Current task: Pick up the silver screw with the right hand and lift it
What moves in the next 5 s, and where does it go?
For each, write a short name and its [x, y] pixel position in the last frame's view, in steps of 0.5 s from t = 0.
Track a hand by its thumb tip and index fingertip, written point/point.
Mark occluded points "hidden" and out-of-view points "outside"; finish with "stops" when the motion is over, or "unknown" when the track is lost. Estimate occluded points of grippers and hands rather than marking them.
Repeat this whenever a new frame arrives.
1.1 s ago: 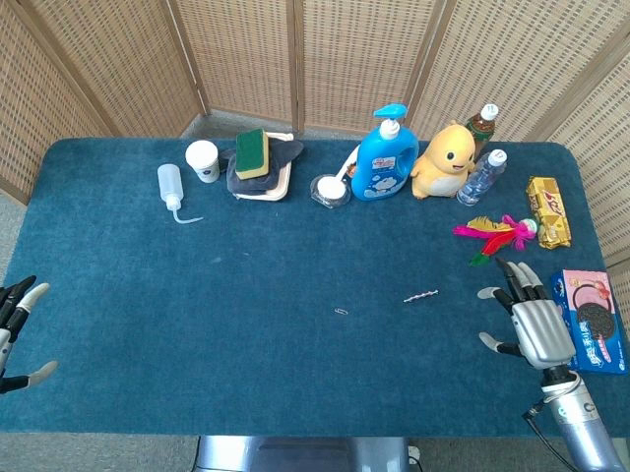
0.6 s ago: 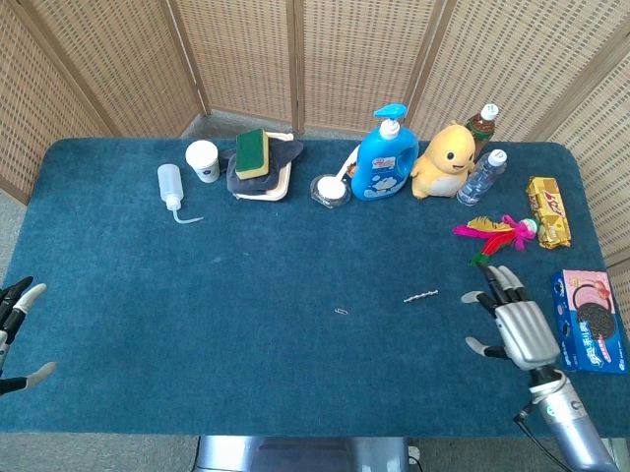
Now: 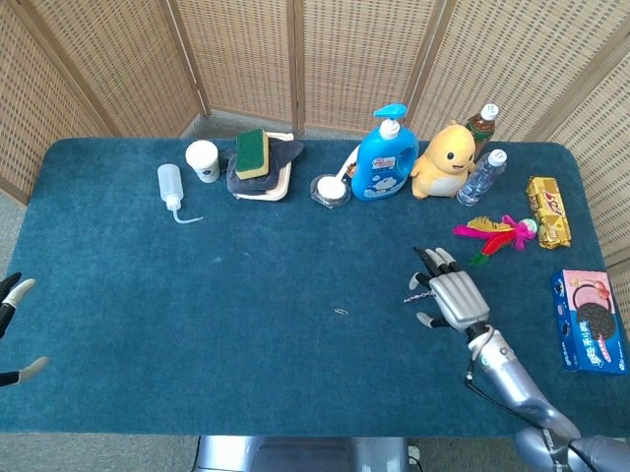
silver screw: [420, 296] [420, 296] [420, 296] [420, 296] [420, 296] [420, 296] [420, 296] [419, 295] [415, 294] [402, 298] [379, 305]
right robot hand: [417, 315]/[411, 288] [416, 305]/[411, 284] [416, 305]/[410, 286] [415, 306]/[409, 289] [413, 305]/[407, 290] [411, 304]/[406, 291] [409, 304]/[406, 294] [408, 302]/[406, 296] [404, 302]/[402, 295] [389, 306]/[387, 299] [364, 314]/[362, 307]

